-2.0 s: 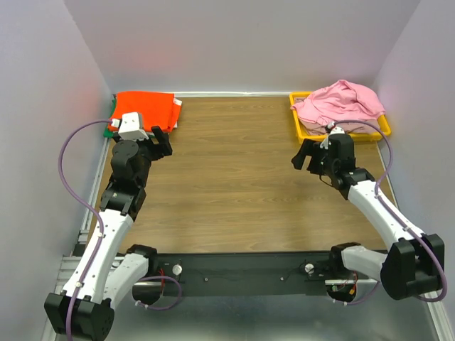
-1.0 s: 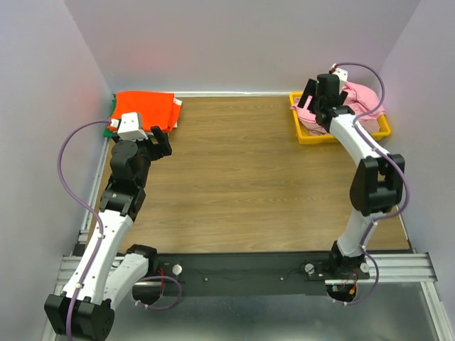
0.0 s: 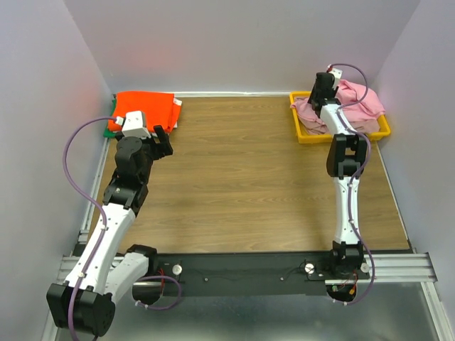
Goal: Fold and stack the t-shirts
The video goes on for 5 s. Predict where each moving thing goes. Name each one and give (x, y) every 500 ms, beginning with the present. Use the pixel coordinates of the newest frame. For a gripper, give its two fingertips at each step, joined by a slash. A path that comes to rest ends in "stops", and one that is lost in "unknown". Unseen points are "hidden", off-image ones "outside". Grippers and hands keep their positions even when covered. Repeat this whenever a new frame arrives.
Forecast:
pink t-shirt: (340, 104) (339, 102) (328, 83) (288, 106) (254, 162) (245, 178) (245, 178) (243, 175) (237, 170) (238, 150) (260, 177)
robot's left gripper: (143, 137)/(166, 134) (143, 138)/(166, 135) (144, 137)/(167, 134) (145, 137)/(168, 134) (169, 142)/(186, 142) (214, 175)/(228, 175) (218, 186)/(232, 187) (224, 190)/(228, 190) (222, 165)/(222, 165) (178, 127)/(178, 127) (155, 150)/(172, 145)
robot's right gripper: (315, 100)/(324, 103) (325, 98)/(325, 98) (350, 68)/(350, 68) (261, 84)/(261, 84) (268, 151)/(289, 153) (268, 181)/(288, 184) (270, 192)/(289, 195) (274, 191)/(286, 194) (285, 176)/(285, 176) (316, 121)/(316, 121) (332, 126)/(332, 126)

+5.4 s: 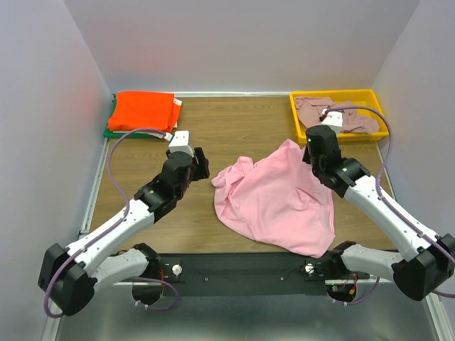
pink t-shirt: (279, 200) (279, 200) (279, 199) (268, 175) (269, 165) (283, 128) (265, 116) (280, 128) (286, 152) (267, 159) (245, 160)
robot's left gripper: (191, 161)/(207, 160) (218, 169)/(232, 171) (226, 179)/(226, 179) (184, 149)/(184, 149) (173, 162)/(173, 162) (176, 156)/(176, 156) (188, 151)/(188, 151) (164, 151)/(164, 151) (179, 155)/(179, 155) (188, 167)/(190, 167) (173, 169)/(179, 166)
robot's right gripper: (312, 148)/(312, 148) (307, 154)/(307, 154) (306, 156)/(306, 156) (340, 118)/(340, 118) (339, 88)/(339, 88) (362, 27)/(362, 27) (298, 53)/(298, 53) (376, 28)/(376, 28) (327, 19)/(327, 19) (269, 107)/(292, 106) (279, 175)/(293, 177)

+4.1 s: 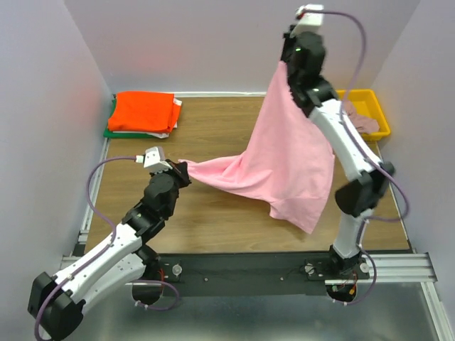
pink t-shirt: (283, 158) (261, 159) (240, 160) (240, 160) (240, 160) (240, 160) (240, 160) (240, 160) (240, 148) (233, 137) (245, 132)
robot's left gripper: (184, 161)/(184, 161) (188, 171)/(191, 170) (166, 168)/(173, 164) (164, 169)/(172, 165) (167, 169)/(176, 166) (181, 166)/(190, 164) (184, 172)/(194, 170) (187, 177)/(193, 176) (176, 142)/(176, 142) (145, 127)/(145, 127) (134, 95)/(134, 95)
robot's right gripper: (289, 38)/(294, 38) (273, 118)/(296, 119) (278, 187)/(291, 189) (277, 214)/(288, 216) (281, 221)/(289, 222) (283, 221)/(283, 221) (282, 220)/(282, 220) (282, 220)/(282, 220) (291, 155)/(291, 155) (346, 94)/(346, 94) (363, 72)/(363, 72)

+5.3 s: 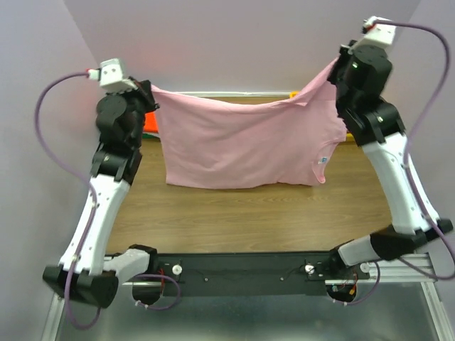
pink t-shirt: (249, 139) (233, 105) (245, 102) (240, 151) (238, 180) (237, 191) (237, 191) (237, 187) (238, 178) stops
robot's left gripper: (147, 80)/(147, 80) (141, 50)/(141, 50) (74, 83)/(74, 83) (138, 74)/(138, 74) (163, 118)/(180, 116) (175, 150)/(191, 148) (179, 168)/(194, 165) (181, 161)/(196, 158) (184, 150)/(199, 147) (196, 152)/(211, 151) (192, 175)/(207, 172)
robot's right gripper: (342, 58)/(342, 58) (339, 38)/(339, 38) (408, 27)/(408, 27) (333, 26)/(333, 26) (268, 108)/(289, 105) (268, 127)/(289, 127) (265, 159)/(284, 159) (262, 159)/(282, 160) (263, 145)/(281, 147) (259, 148)/(278, 149) (253, 159)/(271, 159)

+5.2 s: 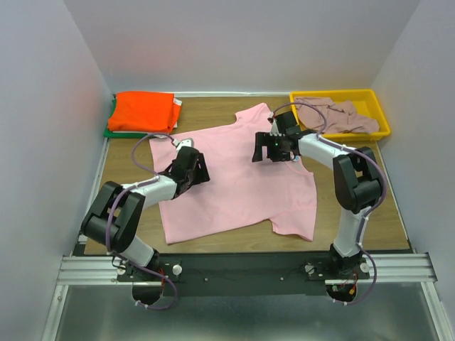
pink t-shirt: (238, 175) (238, 173) (239, 167) (240, 161) (240, 158) stops
robot's left gripper: (192, 177)/(207, 174) (196, 167)/(211, 165) (194, 155)/(208, 153) (193, 145)/(207, 143) (193, 137)/(206, 135) (167, 159)/(181, 153) (157, 185)/(166, 176) (156, 198)/(164, 189) (154, 199)/(160, 192) (158, 196)/(158, 196) (157, 188)/(157, 188)
robot's right gripper: (253, 161)/(271, 161) (255, 160)/(274, 161) (259, 153)/(277, 157) (256, 145)/(274, 150) (254, 142)/(271, 147) (259, 130)/(278, 134) (264, 145)/(283, 148) (265, 146)/(284, 149) (265, 147)/(285, 150) (266, 149)/(285, 152) (273, 165)/(292, 167)

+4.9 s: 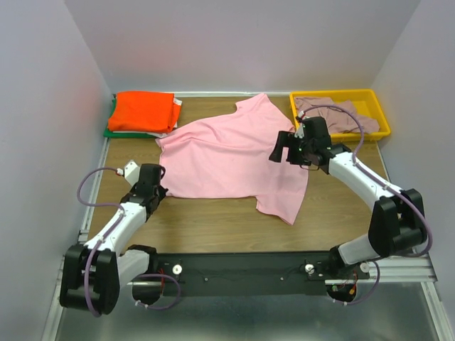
pink t-shirt: (240, 156) (240, 156) (240, 156) (240, 156) (240, 156) (241, 157) (241, 160) (238, 161) (234, 158) (233, 153) (233, 150)
robot's left gripper: (159, 192)/(159, 192) (155, 183)/(155, 183) (155, 182)/(155, 182) (156, 181)/(156, 181) (156, 181)/(156, 181) (156, 181)/(156, 181) (159, 184)/(159, 184) (168, 183)/(168, 183) (173, 178)/(173, 178) (162, 171)/(162, 171) (160, 171)/(160, 171)
robot's right gripper: (271, 158)/(290, 160) (281, 197)/(298, 201) (285, 221)/(300, 225) (289, 220)/(299, 223) (292, 221)/(294, 222) (295, 220)/(295, 220) (301, 222)/(301, 222) (301, 206)/(301, 206) (285, 164)/(285, 164) (279, 144)/(279, 144) (283, 135)/(283, 135)

